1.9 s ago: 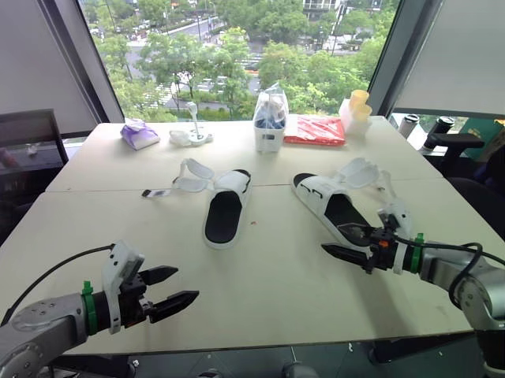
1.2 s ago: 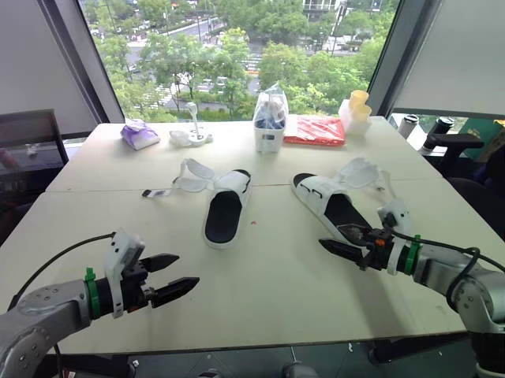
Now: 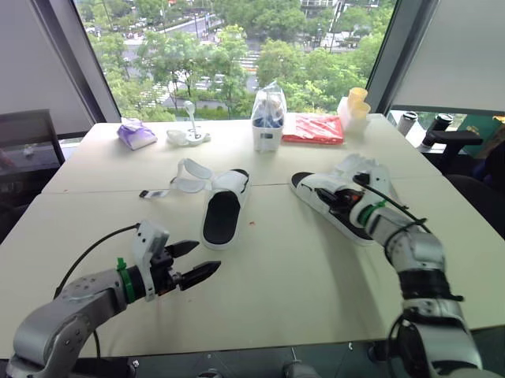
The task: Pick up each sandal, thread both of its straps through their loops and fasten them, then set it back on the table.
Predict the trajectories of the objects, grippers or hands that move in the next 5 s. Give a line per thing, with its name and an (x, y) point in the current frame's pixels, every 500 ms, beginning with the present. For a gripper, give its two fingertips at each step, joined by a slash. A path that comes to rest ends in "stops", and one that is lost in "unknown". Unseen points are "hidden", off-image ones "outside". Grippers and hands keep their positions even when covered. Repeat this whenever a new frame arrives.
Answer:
white and black sandal: (331, 206) (330, 202) (330, 202) (328, 203) (324, 211) (315, 230) (309, 246) stops
left gripper: (200, 243)/(221, 262) (204, 239)/(226, 260) (204, 240)/(226, 260) (204, 242)/(226, 260) (204, 243)/(226, 261) (204, 245)/(227, 263) (209, 247)/(230, 264) (235, 247)/(247, 260) (260, 248)/(263, 256) (275, 250)/(274, 256) (281, 253)/(279, 259)
right gripper: (316, 189)/(328, 195) (342, 181)/(367, 162) (331, 185)/(338, 194) (320, 183)/(326, 192) (309, 191)/(315, 199) (298, 216)/(304, 221) (291, 232)/(296, 235) (297, 215)/(302, 218) (304, 198)/(307, 201) (300, 178)/(304, 183) (287, 177)/(291, 184)

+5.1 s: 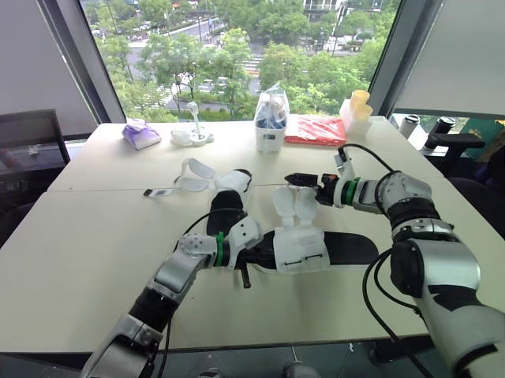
white and black sandal: (312, 248) (309, 249) (309, 249) (309, 249) (309, 250) (314, 251) (323, 254) stops
left gripper: (282, 254)/(280, 260) (284, 259)/(282, 265) (281, 258)/(279, 264) (281, 257)/(279, 263) (282, 253)/(281, 259) (288, 251)/(287, 257) (300, 253)/(298, 259) stops
right gripper: (284, 178)/(289, 185) (284, 174)/(286, 177) (286, 183)/(288, 185) (303, 234)/(305, 237) (303, 215)/(308, 246) (356, 205)/(353, 237) (353, 266)/(358, 249) (335, 287)/(343, 255) (329, 284)/(337, 254) (331, 276)/(338, 249) (319, 278)/(328, 254)

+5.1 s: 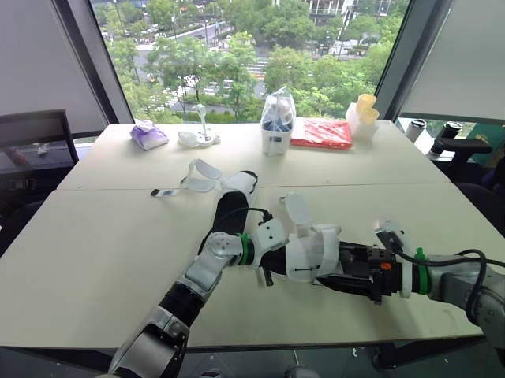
right gripper: (316, 279)/(326, 256) (312, 293)/(322, 265) (310, 271)/(314, 271) (319, 251)/(322, 252) (327, 233)/(330, 235) (327, 237)/(330, 238) (327, 240)/(330, 241) (324, 245)/(327, 245) (320, 250)/(323, 247) (330, 268)/(328, 245) (346, 295)/(350, 278)

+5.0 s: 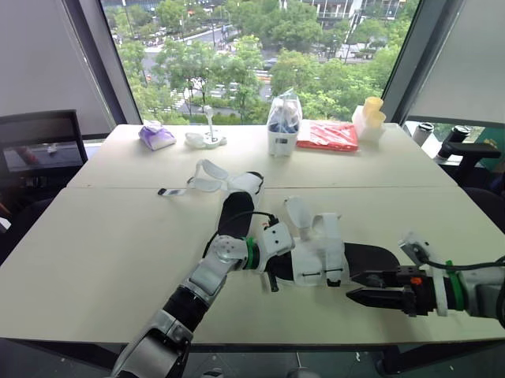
right gripper: (346, 295)/(350, 278) (345, 308)/(348, 295) (344, 321)/(346, 313) (342, 323)/(342, 319) (333, 280)/(335, 280) (325, 237)/(327, 240) (316, 217)/(319, 217) (306, 233)/(312, 219) (302, 239)/(301, 232) (309, 212)/(311, 211) (310, 218)/(314, 218)

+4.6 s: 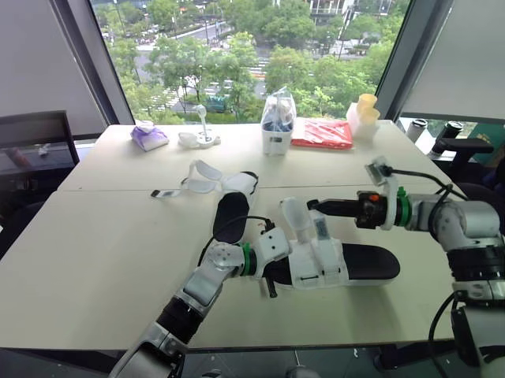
white and black sandal: (330, 263) (328, 263) (326, 262) (322, 261) (318, 258) (320, 259) (317, 259) (315, 259) (318, 260) (327, 261) (331, 262)
left gripper: (304, 264)/(302, 270) (303, 264)/(302, 270) (302, 264)/(301, 270) (298, 264)/(297, 270) (292, 264)/(290, 270) (291, 264)/(290, 271) (289, 264)/(287, 270) (286, 263)/(285, 269) (290, 263)/(288, 269) (295, 264)/(294, 270) (298, 264)/(297, 271)
right gripper: (310, 206)/(312, 206) (311, 220)/(314, 221) (310, 223)/(315, 223) (299, 195)/(309, 191) (265, 210)/(272, 207) (250, 182)/(253, 184) (262, 223)/(265, 226) (275, 264)/(277, 268) (291, 246)/(295, 275) (339, 235)/(339, 276) (344, 270)/(346, 283)

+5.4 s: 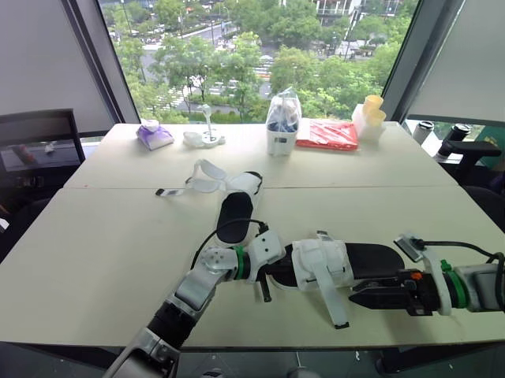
right gripper: (348, 298)/(352, 289) (334, 308)/(339, 299) (327, 306)/(330, 303) (309, 247)/(312, 247) (309, 242)/(312, 243) (308, 251)/(311, 251) (313, 257)/(316, 257) (309, 257)/(311, 254) (301, 272)/(299, 263) (293, 250)/(297, 249) (299, 241)/(302, 240)

